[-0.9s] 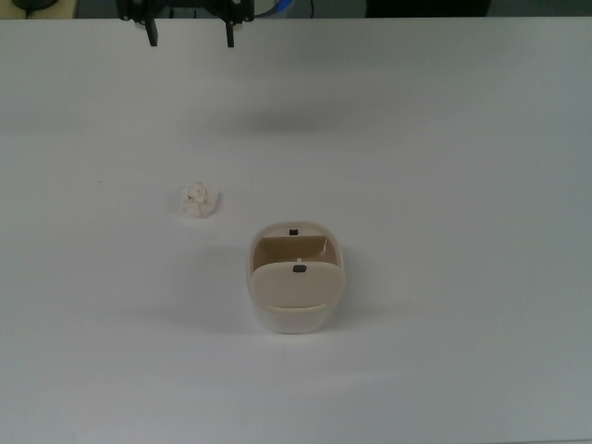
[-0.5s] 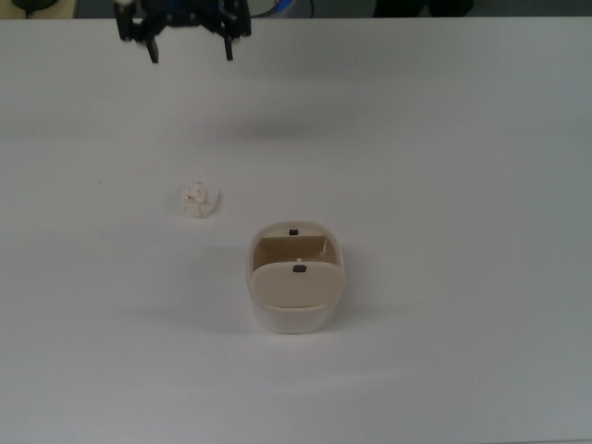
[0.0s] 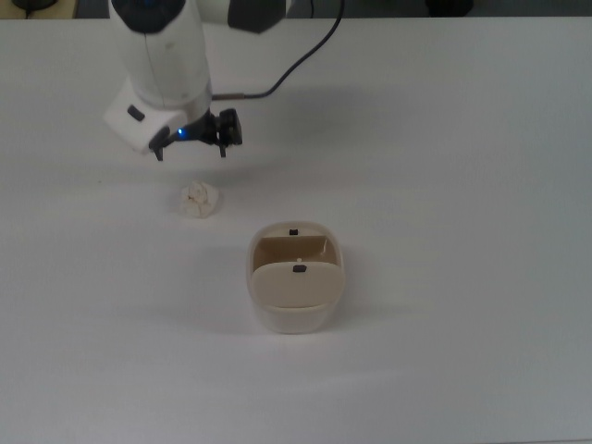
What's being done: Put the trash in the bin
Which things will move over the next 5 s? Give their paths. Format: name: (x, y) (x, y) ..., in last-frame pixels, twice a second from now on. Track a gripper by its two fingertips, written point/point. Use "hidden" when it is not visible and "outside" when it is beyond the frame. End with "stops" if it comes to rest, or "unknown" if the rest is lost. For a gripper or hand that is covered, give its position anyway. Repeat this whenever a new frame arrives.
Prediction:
gripper: (166, 156)/(223, 153) (174, 194)/(226, 191) (185, 206)/(215, 204) (189, 191)/(224, 188) (246, 237)/(298, 229) (237, 220)/(303, 211) (196, 118)/(265, 119) (157, 27)/(229, 35) (161, 32)/(233, 35) stops

